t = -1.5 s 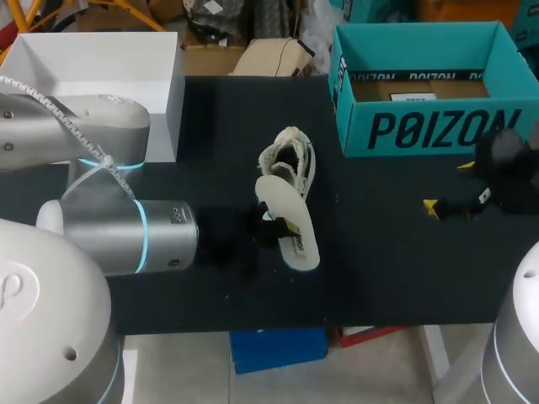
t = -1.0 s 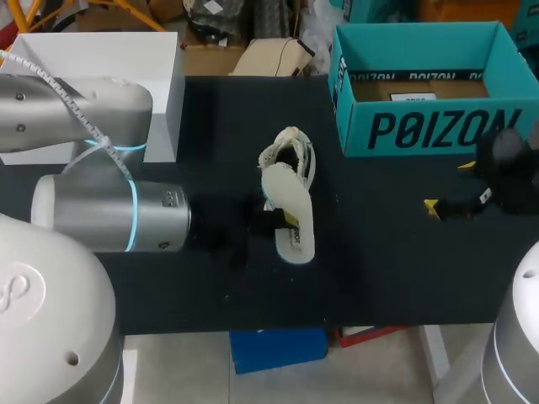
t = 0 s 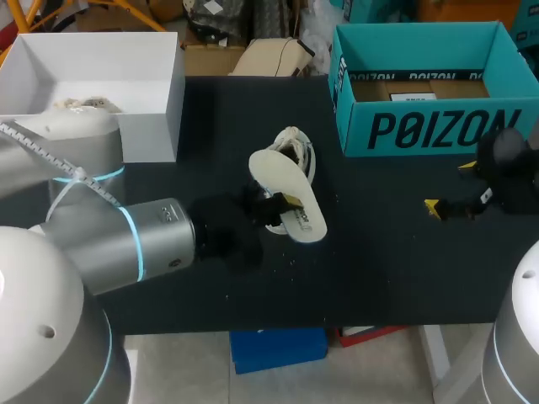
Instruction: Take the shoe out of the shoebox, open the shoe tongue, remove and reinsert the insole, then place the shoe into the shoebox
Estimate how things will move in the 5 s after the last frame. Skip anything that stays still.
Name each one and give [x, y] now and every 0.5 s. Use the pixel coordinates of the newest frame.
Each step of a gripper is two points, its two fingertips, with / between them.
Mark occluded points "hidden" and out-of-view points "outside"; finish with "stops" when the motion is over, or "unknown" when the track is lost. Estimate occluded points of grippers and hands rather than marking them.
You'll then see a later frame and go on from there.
white insole with blue underside: [288, 195] [293, 182] [298, 168] [298, 174] [298, 180] [299, 186] [299, 201] [287, 214] [286, 218] [285, 222] [285, 223]
robot's left gripper: [300, 205]/[299, 207] [299, 189]/[299, 193] [305, 166]/[306, 170] [311, 168]/[311, 172] [306, 185]/[306, 188] [306, 184]/[305, 188] [308, 210]/[307, 212] [296, 228]/[294, 229] [295, 228]/[293, 229] [285, 237]/[283, 238] [284, 240]/[282, 241]

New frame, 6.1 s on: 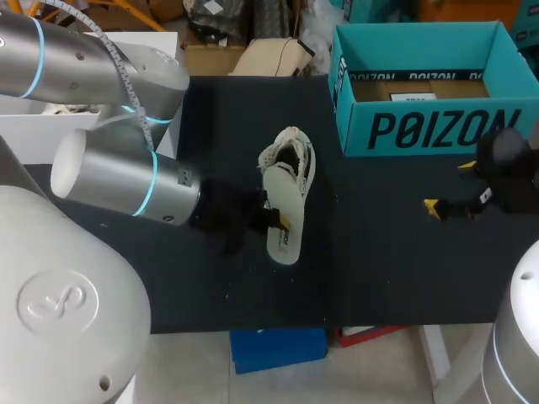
white insole with blue underside: [284, 215] [294, 174] [298, 142] [301, 130] [296, 98] [287, 59] [276, 36] [265, 45] [275, 78] [285, 111] [280, 160]
robot's left gripper: [288, 228]/[286, 229] [301, 176]/[299, 178] [305, 145]/[303, 148] [306, 133]/[305, 135] [311, 124]/[310, 128] [308, 46]/[308, 49] [289, 22]/[289, 26] [278, 29]/[278, 32] [287, 83]/[286, 86] [291, 111]/[289, 114] [284, 162]/[283, 164]

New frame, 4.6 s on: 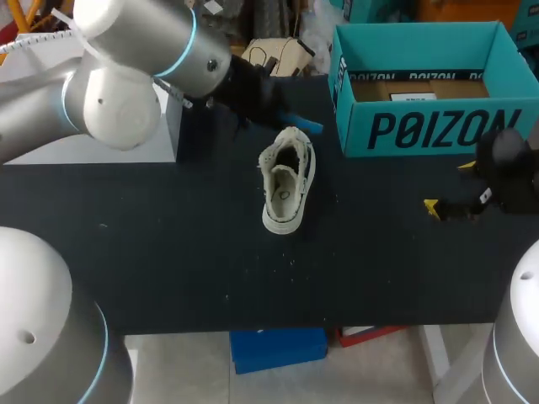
white insole with blue underside: [286, 115] [279, 162] [279, 175] [284, 187] [287, 204] [283, 217] stops
robot's left gripper: [292, 117]/[290, 120] [284, 168]/[282, 170] [279, 175]/[278, 178] [294, 192]/[292, 194] [298, 212]/[296, 215] [291, 225]/[289, 227] [293, 228]/[290, 230] [283, 226]/[281, 228] [289, 229]/[286, 231] [283, 224]/[281, 225] [282, 222]/[280, 223]

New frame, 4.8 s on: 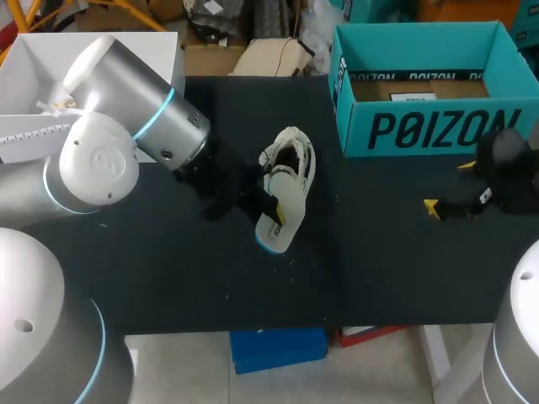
white insole with blue underside: [281, 212] [274, 223] [275, 214] [277, 206] [278, 203] [280, 200] [284, 190] [286, 187] [289, 190] [295, 197] [293, 204]
robot's left gripper: [284, 223]/[281, 224] [277, 233]/[274, 234] [275, 225]/[273, 227] [280, 209]/[277, 210] [289, 213]/[286, 214] [282, 209]/[280, 211] [285, 197]/[283, 199] [287, 193]/[284, 194] [294, 196]/[292, 197] [305, 206]/[303, 207] [301, 216]/[299, 217]

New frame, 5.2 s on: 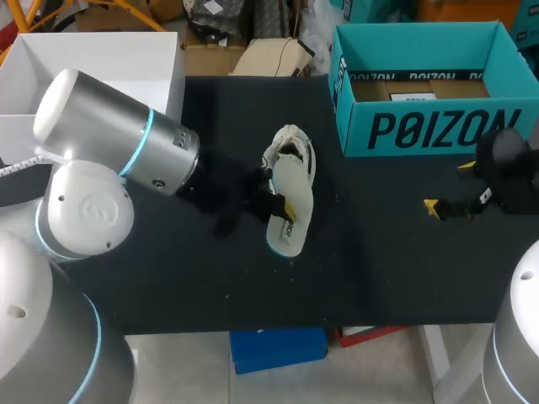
white insole with blue underside: [290, 206] [279, 210] [262, 209] [232, 207] [205, 208] stops
robot's left gripper: [294, 219]/[292, 220] [281, 224]/[279, 226] [271, 220]/[268, 221] [235, 221]/[233, 223] [208, 221]/[206, 223] stops
robot's right gripper: [427, 204]/[456, 176] [427, 204]/[456, 176] [427, 204]/[456, 176] [427, 204]/[456, 176] [428, 204]/[456, 174] [390, 219]/[412, 175] [372, 217]/[391, 170] [327, 207]/[340, 159] [295, 197]/[303, 152] [281, 170]/[284, 149] [286, 171]/[289, 152]

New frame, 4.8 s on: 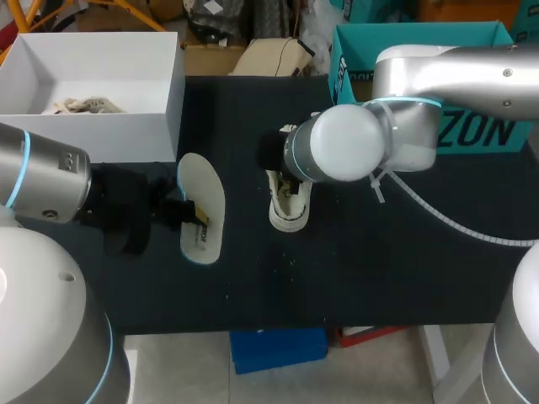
cream canvas sneaker: [290, 178] [290, 178] [290, 178] [288, 178] [284, 175] [274, 172] [265, 172] [264, 175] stops
robot's right gripper: [283, 169]/[286, 150] [292, 168]/[295, 151] [296, 151]/[296, 150] [277, 137]/[277, 137] [258, 140]/[258, 140] [249, 140]/[249, 140] [247, 132]/[246, 132] [258, 133]/[257, 131] [274, 142]/[272, 114] [279, 139]/[279, 124] [281, 134]/[281, 133]

